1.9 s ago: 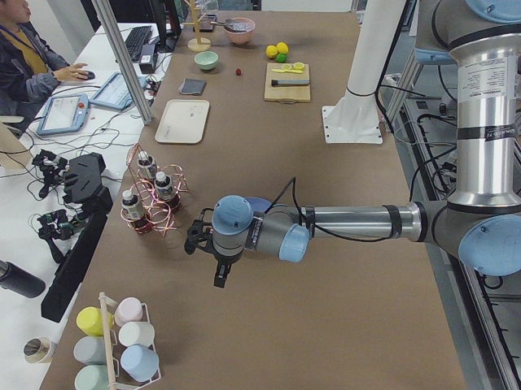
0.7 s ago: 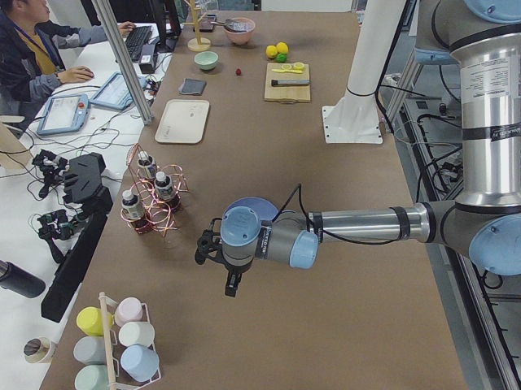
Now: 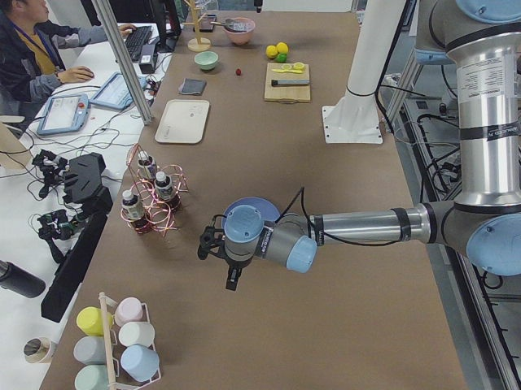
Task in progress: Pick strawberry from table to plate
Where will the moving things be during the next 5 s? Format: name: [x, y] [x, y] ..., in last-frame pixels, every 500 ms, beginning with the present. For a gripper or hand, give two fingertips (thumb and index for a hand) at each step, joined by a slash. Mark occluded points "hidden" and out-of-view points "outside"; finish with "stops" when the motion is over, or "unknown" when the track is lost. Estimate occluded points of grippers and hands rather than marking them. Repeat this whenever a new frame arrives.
blue plate: [253, 221] [253, 221] [253, 221] [249, 199] [244, 172] [241, 145] [250, 126] [259, 120] [268, 118] stops
left gripper: [230, 290]/[232, 286] [233, 277]/[235, 274] [236, 265]/[238, 261] [235, 235]/[237, 232] [233, 202]/[235, 199] [233, 169]/[234, 166] [251, 147]/[252, 143] [262, 139]/[262, 136] [270, 138]/[270, 134] stops
right gripper: [258, 13]/[260, 11] [259, 14]/[260, 13] [260, 16]/[261, 14] [253, 19]/[255, 18] [246, 22]/[248, 21] [238, 27]/[241, 26] [235, 45]/[237, 44] [235, 58]/[238, 56] [238, 69]/[240, 67] [238, 72]/[240, 70] [237, 73]/[240, 71]
hand on the right: [129, 32]/[137, 28] [131, 34]/[139, 30] [132, 36]/[141, 32] [133, 36]/[142, 32] [133, 36]/[143, 32] [133, 36]/[143, 32] [133, 36]/[143, 32] [132, 36]/[143, 31] [132, 36]/[143, 31] [130, 38]/[139, 35] [129, 41]/[135, 40]

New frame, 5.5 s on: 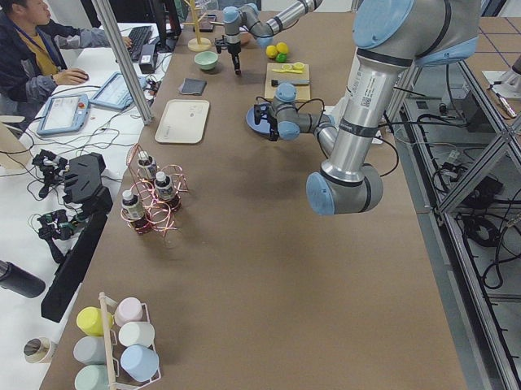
small red strawberry: [239, 71] hidden hidden hidden hidden [275, 116] stops
left gripper: [273, 141]/[274, 137] [256, 150]/[258, 147] [240, 160]/[242, 157] [229, 169]/[232, 166] [223, 177]/[226, 175] [217, 186]/[219, 184] [205, 211]/[207, 208] [200, 232]/[203, 229] [200, 250]/[202, 246] [205, 258]/[207, 254] [208, 262]/[211, 258]
right gripper: [237, 74]/[239, 72] [243, 81]/[245, 79] [249, 88]/[251, 86] [254, 94]/[257, 93] [260, 101]/[262, 99] [265, 107]/[267, 105] [252, 61]/[254, 59] outside outside outside outside
hand on the left: [80, 69]/[87, 74] [80, 69]/[87, 74] [80, 69]/[88, 74] [80, 69]/[88, 74] [80, 69]/[88, 74] [80, 69]/[88, 74] [80, 69]/[88, 74] [75, 67]/[82, 71] [69, 63]/[75, 67] [56, 80]/[62, 84] [49, 92]/[54, 95]
hand on the right: [127, 43]/[132, 45] [127, 43]/[132, 44] [127, 42]/[132, 43] [127, 42]/[132, 43] [127, 42]/[132, 43] [127, 42]/[132, 43] [127, 42]/[132, 43] [116, 39]/[122, 39] [102, 34]/[108, 33] [69, 55]/[74, 57] [49, 70]/[53, 74]

